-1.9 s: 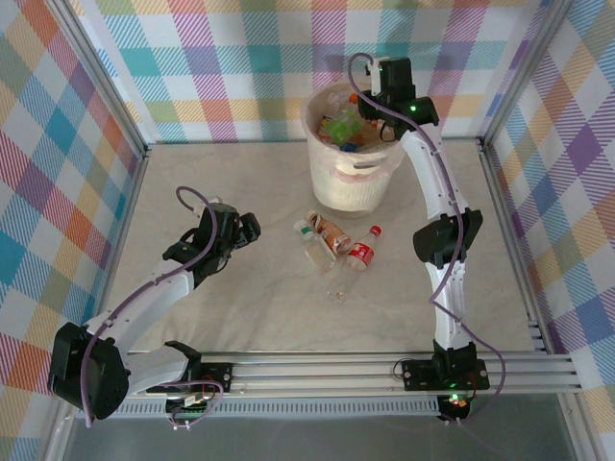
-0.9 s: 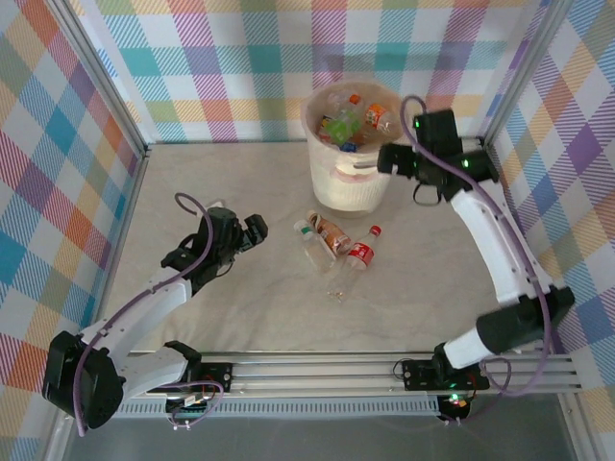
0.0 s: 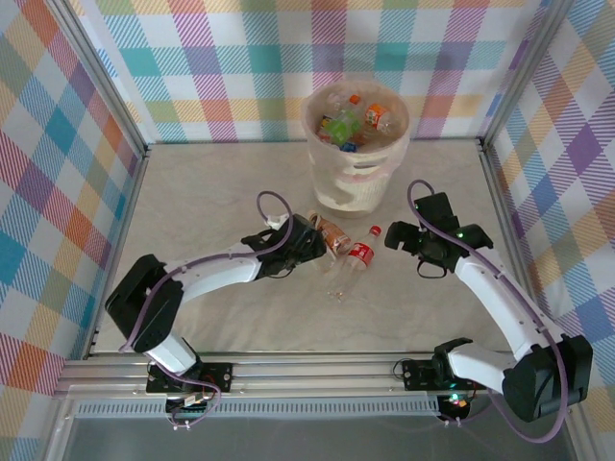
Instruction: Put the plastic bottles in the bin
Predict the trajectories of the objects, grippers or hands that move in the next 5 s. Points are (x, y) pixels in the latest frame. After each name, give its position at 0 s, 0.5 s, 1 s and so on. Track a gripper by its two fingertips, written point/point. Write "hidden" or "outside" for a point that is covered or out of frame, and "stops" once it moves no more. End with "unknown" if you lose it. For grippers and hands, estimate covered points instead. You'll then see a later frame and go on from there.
clear bottle with green label: (315, 246) (314, 247) (302, 248) (290, 243) (280, 190) (313, 132) (361, 109) (370, 122) (371, 131) (369, 138) (369, 139)
robot's left gripper: (285, 254)/(317, 243) (294, 252)/(325, 243) (290, 261)/(316, 253) (281, 255)/(296, 251) (268, 206)/(287, 204) (298, 136)/(318, 141) (345, 114)/(361, 124) (361, 122)/(375, 135) (359, 119)/(381, 139) (349, 110)/(377, 128) (295, 107)/(335, 114)
robot's right gripper: (394, 239)/(428, 251) (389, 236)/(423, 247) (386, 235)/(420, 247) (386, 235)/(419, 246) (390, 230)/(424, 242) (395, 224)/(429, 236) (391, 225)/(425, 236) stops

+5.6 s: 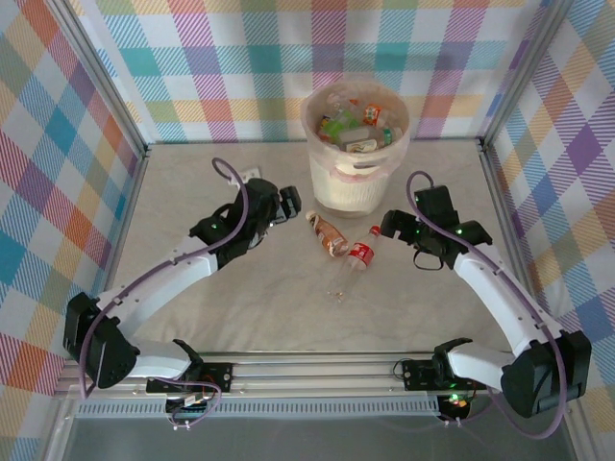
brown label bottle: (328, 234) (328, 234) (328, 234) (320, 235) (312, 236) (295, 220) (291, 154) (309, 101) (319, 107) (328, 112) (332, 114)
robot's left gripper: (255, 203)/(288, 193) (279, 235)/(307, 219) (300, 242)/(327, 225) (309, 243)/(331, 230) (307, 244)/(321, 235) (277, 236)/(294, 230) (269, 163)/(289, 164) (310, 91)/(329, 97) (322, 98)/(339, 105) (319, 106)/(340, 112) (319, 106)/(340, 112)

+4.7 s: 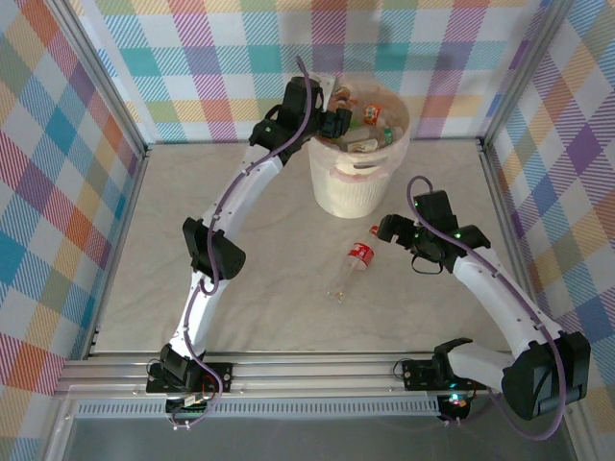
clear cola bottle with red label: (354, 263) (354, 263) (354, 263) (354, 263) (353, 265) (353, 267) (366, 261) (379, 252) (382, 167) (383, 99) (373, 97)
robot's left gripper: (317, 105)/(343, 113) (322, 107)/(338, 111) (321, 111)/(344, 115) (311, 111)/(346, 112) (278, 107)/(317, 106) (239, 146)/(278, 139) (232, 155)/(270, 147) (223, 175)/(260, 165) (207, 178)/(244, 164) (213, 182)/(249, 169) (221, 186)/(257, 173)
robot's right gripper: (385, 230)/(417, 243) (385, 231)/(416, 245) (382, 232)/(413, 246) (372, 241)/(401, 257) (354, 256)/(384, 271) (344, 268)/(371, 280) (348, 272)/(363, 278) (370, 256)/(385, 261) (387, 167)/(404, 171) (371, 105)/(387, 109) (361, 106)/(374, 112)

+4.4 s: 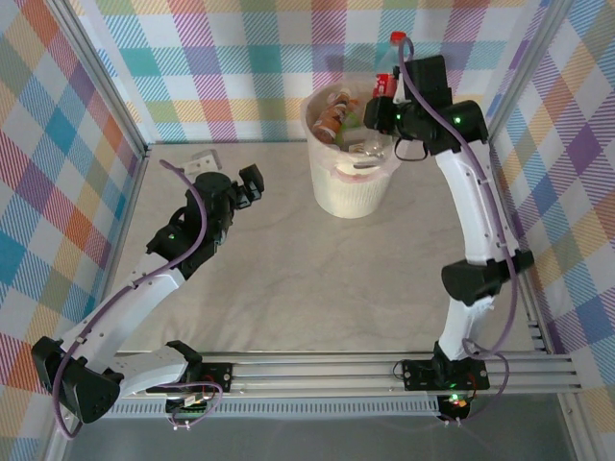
clear cola bottle with red label: (384, 99) (375, 97) (366, 96) (366, 105) (366, 114) stops
robot's left gripper: (211, 182)/(248, 169) (219, 185)/(255, 172) (223, 186)/(259, 174) (226, 188)/(261, 175) (227, 189)/(262, 176) (228, 189)/(263, 177) (229, 190)/(264, 177) (229, 190)/(264, 177) (228, 190)/(263, 178) (204, 194)/(241, 178) (170, 237)/(207, 219)
robot's right gripper: (373, 114)/(389, 117) (365, 105)/(378, 110) (354, 109)/(366, 116) (352, 112)/(371, 122) (361, 110)/(384, 119) (364, 109)/(381, 116) (352, 121)/(367, 127) (352, 118)/(373, 126) (375, 108)/(407, 117) (393, 167)/(432, 174) (414, 233)/(452, 239)

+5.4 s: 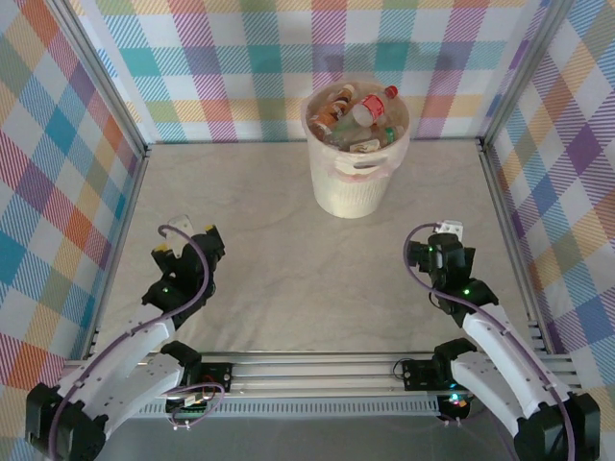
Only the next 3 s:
robot's left gripper: (165, 244)/(203, 229) (167, 241)/(202, 230) (176, 241)/(210, 234) (197, 232)/(229, 230) stops
robot's right gripper: (418, 243)/(456, 248) (417, 230)/(454, 234) (414, 223)/(450, 227) (414, 221)/(450, 225) (409, 225)/(443, 226) (405, 226)/(437, 226) (407, 220)/(439, 220)

